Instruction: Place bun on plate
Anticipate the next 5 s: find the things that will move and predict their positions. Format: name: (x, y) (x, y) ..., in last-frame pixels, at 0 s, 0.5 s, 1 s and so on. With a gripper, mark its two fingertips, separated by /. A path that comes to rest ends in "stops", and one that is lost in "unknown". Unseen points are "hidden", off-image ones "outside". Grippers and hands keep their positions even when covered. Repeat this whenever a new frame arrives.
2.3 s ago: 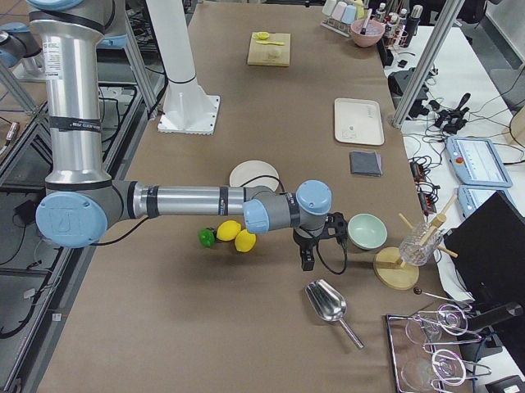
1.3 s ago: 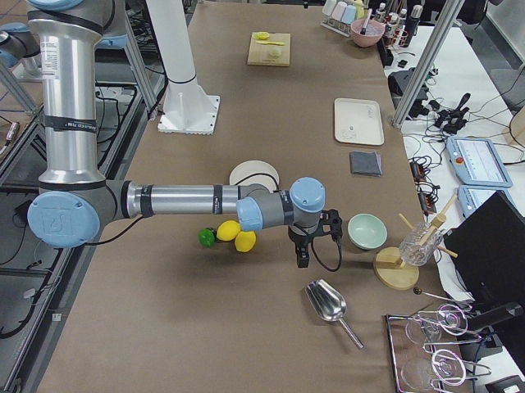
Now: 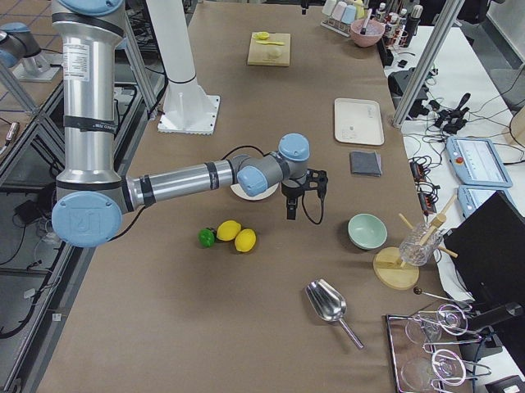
round cream plate: (254, 179) (254, 179) (254, 179) (255, 178) (258, 171) (262, 163) (267, 148) (273, 132) (278, 115) stops
robot's left gripper: (306, 8)/(303, 14) (305, 10)/(302, 16) (305, 10)/(303, 16) (306, 10)/(303, 16) (305, 14)/(302, 19) (301, 21)/(299, 26) (288, 32)/(286, 38) (279, 40)/(277, 46) (275, 45)/(273, 51) (275, 48)/(272, 53) (275, 50)/(273, 54)
robot's right gripper: (295, 200)/(294, 222) (275, 189)/(275, 208) (262, 188)/(262, 205) (257, 193)/(258, 205) (258, 196)/(258, 199) (268, 167)/(268, 168) (271, 135)/(271, 136) (276, 125)/(276, 126) stops

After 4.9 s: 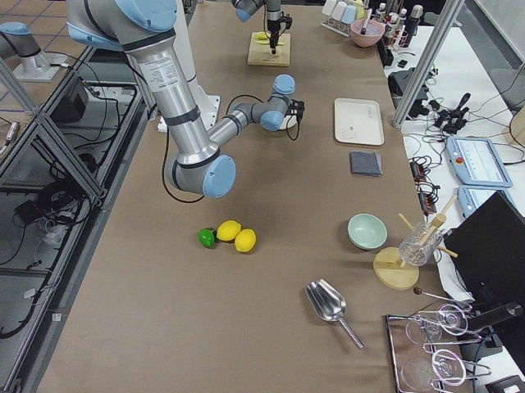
small pale bun: (273, 53) (278, 57) (282, 61) (284, 73) (281, 96) (279, 116) stops
robot's left gripper: (275, 50)/(273, 54) (275, 51)/(273, 53) (281, 56)/(280, 58) (286, 71)/(285, 73) (278, 95)/(277, 98) (277, 110)/(277, 114) (278, 108)/(277, 114) (294, 75)/(292, 83) (305, 29)/(301, 37) (302, 2)/(298, 11) outside/(295, 7)
robot's right gripper: (276, 124)/(275, 128) (280, 116)/(277, 132) (288, 125)/(284, 143) (298, 153)/(296, 173) (306, 182)/(307, 203) (311, 192)/(313, 214) (316, 190)/(317, 213) (322, 199)/(325, 223) (325, 227)/(333, 253) (319, 243)/(327, 270) (312, 250)/(320, 278)

